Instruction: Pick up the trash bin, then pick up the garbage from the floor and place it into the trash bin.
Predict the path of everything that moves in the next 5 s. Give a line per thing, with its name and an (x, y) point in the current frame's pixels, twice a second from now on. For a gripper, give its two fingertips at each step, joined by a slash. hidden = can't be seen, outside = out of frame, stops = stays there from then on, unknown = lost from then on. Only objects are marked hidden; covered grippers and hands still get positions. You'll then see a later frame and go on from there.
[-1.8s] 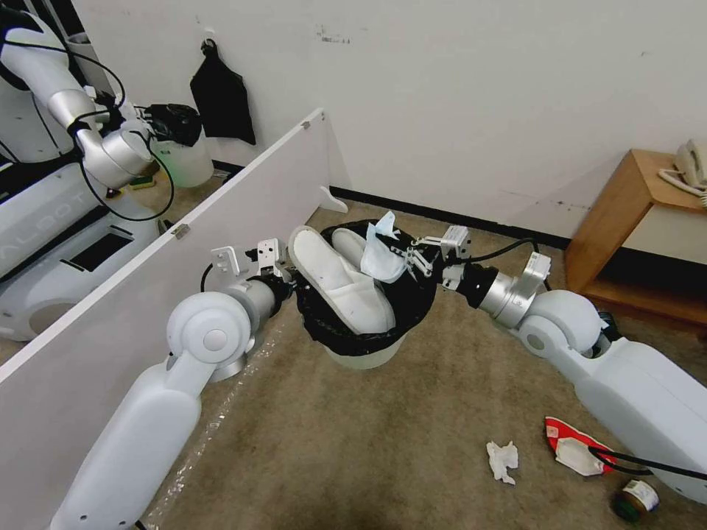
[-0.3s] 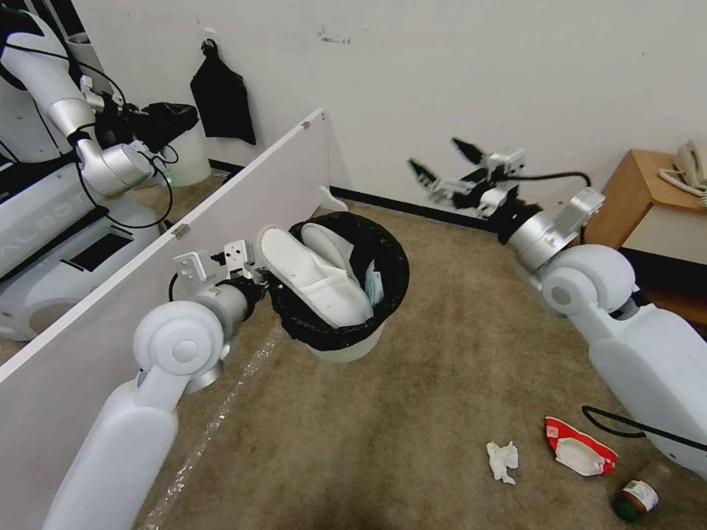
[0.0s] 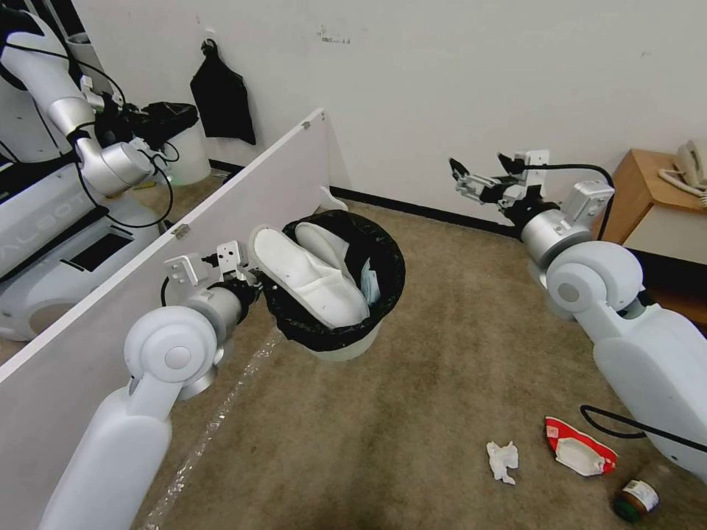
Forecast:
crumpled white tissue: (503, 462) (498, 458) (492, 454) (483, 449) (475, 444) (467, 439) (462, 436) (457, 434) (454, 432) (453, 432) (447, 430)
red and white wrapper: (579, 447) (574, 444) (567, 437) (556, 430) (545, 423) (534, 417) (528, 412) (522, 408) (518, 406) (516, 405) (511, 402)
brown bottle with green cap: (642, 491) (636, 486) (629, 478) (615, 468) (602, 458) (590, 449) (583, 444) (576, 438) (572, 435) (571, 434) (566, 430)

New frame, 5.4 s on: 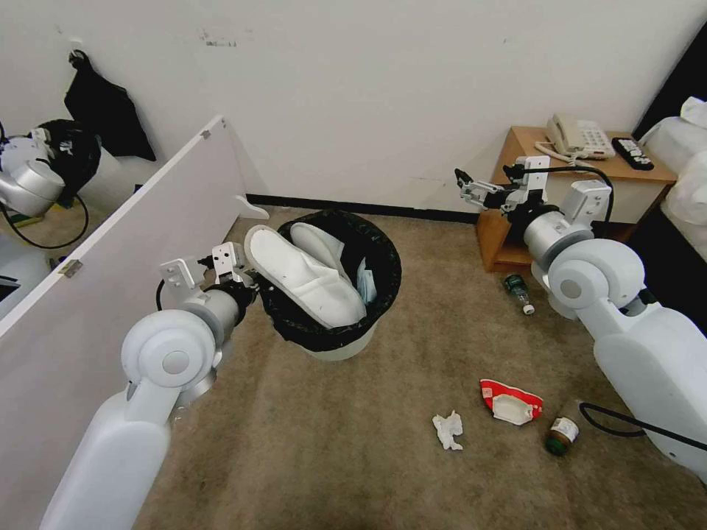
trash bin with black liner: (330, 284) (331, 283) (330, 283) (329, 282) (328, 282) (323, 277) (318, 272) (314, 269) stops
light blue face mask: (365, 283) (366, 282) (363, 282) (363, 280) (362, 279) (357, 274) (353, 268) (350, 264) stops
crumpled white tissue: (447, 430) (439, 425) (439, 425) (430, 423) (430, 423) (430, 423) (430, 423) (430, 424) (431, 431) (432, 435) (438, 461)
red and white wrapper: (511, 402) (498, 395) (498, 395) (488, 391) (488, 391) (488, 391) (488, 391) (489, 392) (490, 397) (492, 401) (500, 424)
brown bottle with green cap: (566, 430) (552, 417) (552, 417) (541, 411) (541, 411) (541, 411) (541, 411) (542, 412) (544, 417) (546, 422) (558, 447)
robot's left gripper: (273, 264)/(275, 264) (273, 264)/(275, 263) (272, 264)/(274, 263) (271, 263)/(273, 262) (270, 263)/(272, 262) (264, 260)/(266, 259) (254, 255)/(256, 254) stops
robot's right gripper: (507, 167)/(459, 169) (508, 168)/(460, 169) (511, 167)/(462, 169) (511, 166)/(463, 168) (513, 169)/(465, 170) (521, 201)/(472, 199) (531, 181)/(481, 178) (538, 169)/(488, 164) stops

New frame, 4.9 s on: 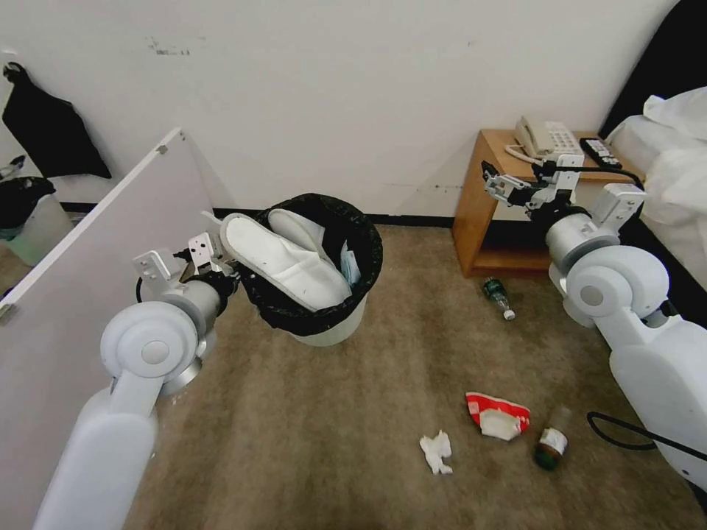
crumpled white tissue: (436, 452) (446, 497) (444, 491) stops
red and white wrapper: (497, 416) (513, 455) stops
brown bottle with green cap: (553, 438) (574, 481) stops
robot's right gripper: (536, 166)/(486, 162) (538, 160)/(489, 156) (518, 182)/(469, 183) (473, 259)/(428, 264) (474, 367)/(432, 382) (492, 433)/(451, 448) (490, 457)/(449, 471) (462, 451)/(423, 464) (463, 457)/(425, 470) (461, 453)/(423, 466) (461, 464)/(424, 477)

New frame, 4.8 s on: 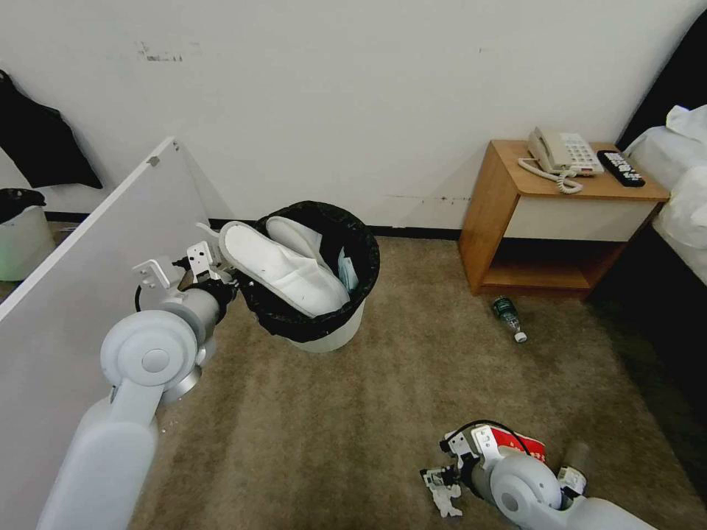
trash bin with black liner: (310, 275) (310, 275) (310, 277) (310, 278) (310, 278) (311, 277) (313, 284) (319, 300) (328, 315) (363, 331) (388, 320)
light blue face mask: (347, 272) (347, 272) (347, 273) (347, 275) (347, 275) (348, 274) (349, 279) (354, 295) (363, 310) (397, 331) (421, 324)
crumpled white tissue: (444, 491) (444, 491) (445, 492) (446, 493) (447, 490) (442, 456) (437, 374) (445, 288) (455, 201) (419, 198) (393, 236)
robot's left gripper: (252, 261)/(254, 260) (251, 262)/(253, 261) (252, 263)/(253, 262) (252, 263)/(254, 263) (252, 263)/(254, 262) (253, 262)/(255, 261) (253, 268)/(254, 267) (261, 282)/(262, 281) (271, 293)/(273, 292) (306, 302)/(308, 302) (333, 291)/(335, 290)
robot's right gripper: (459, 458)/(421, 472) (463, 468)/(425, 481) (462, 470)/(425, 482) (449, 476)/(431, 481) (441, 473)/(440, 473) (435, 443)/(434, 443) (428, 352)/(428, 352) (449, 265)/(449, 265) (457, 184)/(457, 184) (427, 182)/(427, 182) (401, 220)/(401, 220)

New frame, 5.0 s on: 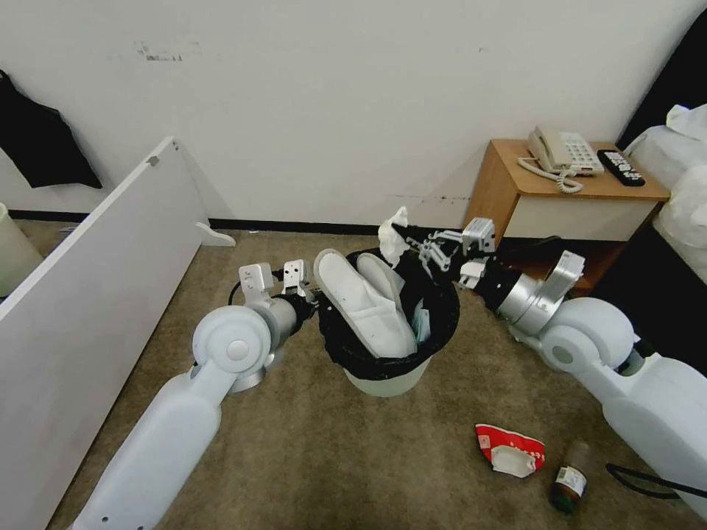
trash bin with black liner: (388, 320) (382, 310) (375, 310) (370, 308) (365, 307) (360, 304) (355, 300) (346, 295) (332, 289) (324, 284) (324, 283)
light blue face mask: (421, 324) (415, 314) (408, 313) (404, 312) (400, 311) (396, 308) (392, 301) (385, 295) (371, 289) (363, 284) (363, 283)
crumpled white tissue: (393, 236) (385, 262) (384, 265) (386, 277) (389, 288) (388, 293) (381, 287) (372, 281) (358, 273) (350, 268) (350, 267)
robot's left gripper: (333, 291)/(335, 290) (327, 281)/(329, 281) (322, 281)/(324, 281) (316, 280)/(318, 279) (313, 276)/(315, 276) (309, 275)/(311, 274) (308, 274)/(310, 273) (283, 271)/(285, 270) (272, 266)/(274, 265) stops
robot's right gripper: (401, 220)/(401, 220) (387, 259)/(387, 259) (393, 243)/(385, 249) (408, 222)/(379, 245) (404, 248)/(370, 278) (382, 317)/(350, 350) (395, 299)/(360, 331) (427, 227)/(387, 263) (476, 219)/(433, 248) (502, 306)/(459, 328) (496, 357)/(459, 383)

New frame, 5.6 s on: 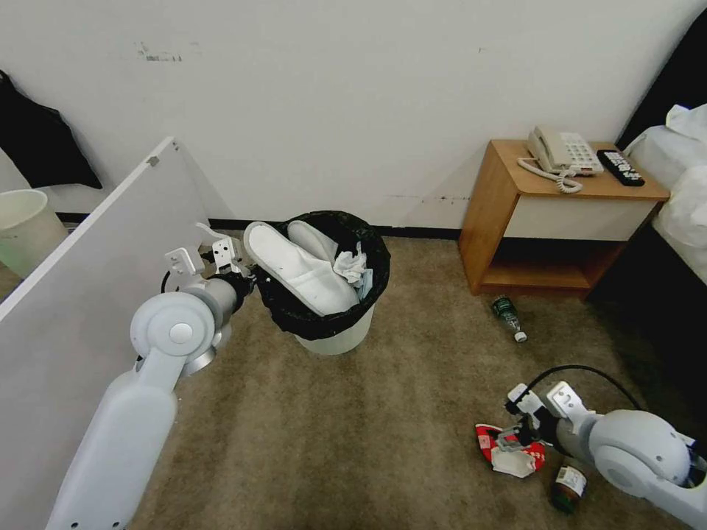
red and white wrapper: (509, 451) (509, 451) (509, 451) (509, 451) (509, 451) (511, 451) (515, 452) (521, 460) (524, 465) (512, 430) (500, 380)
brown bottle with green cap: (571, 477) (571, 477) (571, 477) (571, 477) (571, 477) (571, 477) (572, 478) (577, 483) (582, 487) stops
robot's right gripper: (520, 400)/(486, 429) (543, 404)/(510, 434) (543, 419)/(511, 449) (516, 428)/(485, 455) (523, 425)/(492, 450) (526, 429)/(495, 453) (522, 438)/(495, 457) (511, 437)/(501, 445) (498, 434)/(498, 434) (494, 418)/(494, 418) (482, 325)/(481, 325)

